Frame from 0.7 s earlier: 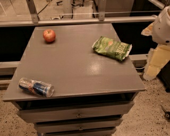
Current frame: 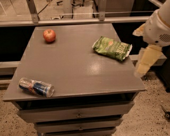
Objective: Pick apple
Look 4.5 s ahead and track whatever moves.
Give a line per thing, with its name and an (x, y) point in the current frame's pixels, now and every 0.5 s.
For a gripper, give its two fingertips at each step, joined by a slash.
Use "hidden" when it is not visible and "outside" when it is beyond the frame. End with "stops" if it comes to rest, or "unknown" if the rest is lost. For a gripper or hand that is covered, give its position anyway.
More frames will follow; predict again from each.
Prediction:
robot gripper: (138, 75)/(134, 33) (115, 69)/(113, 32) (95, 63)/(96, 30) (79, 57)/(82, 29) (64, 53)/(71, 29) (57, 50)/(65, 29) (50, 47)/(59, 29) (45, 45)/(55, 29) (46, 42)/(53, 30) (48, 40)/(53, 31)

